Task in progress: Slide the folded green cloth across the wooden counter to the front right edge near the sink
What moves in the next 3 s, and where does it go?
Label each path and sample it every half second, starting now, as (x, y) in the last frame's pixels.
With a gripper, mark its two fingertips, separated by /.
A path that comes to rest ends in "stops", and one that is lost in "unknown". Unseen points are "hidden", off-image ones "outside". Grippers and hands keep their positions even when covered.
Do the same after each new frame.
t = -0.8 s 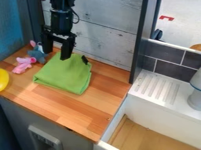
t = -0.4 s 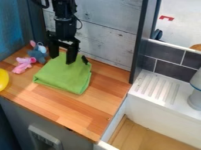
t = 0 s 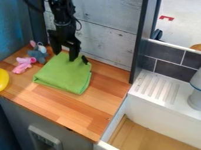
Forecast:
folded green cloth: (65, 73) (65, 77) (64, 81) (70, 90) (80, 103) (82, 108) (82, 110)
black robot gripper: (57, 54)/(72, 61) (55, 63)/(70, 69) (52, 72)/(69, 76) (57, 81)/(74, 86) (67, 91)/(84, 96) (69, 91)/(87, 96) (63, 73)/(82, 78)

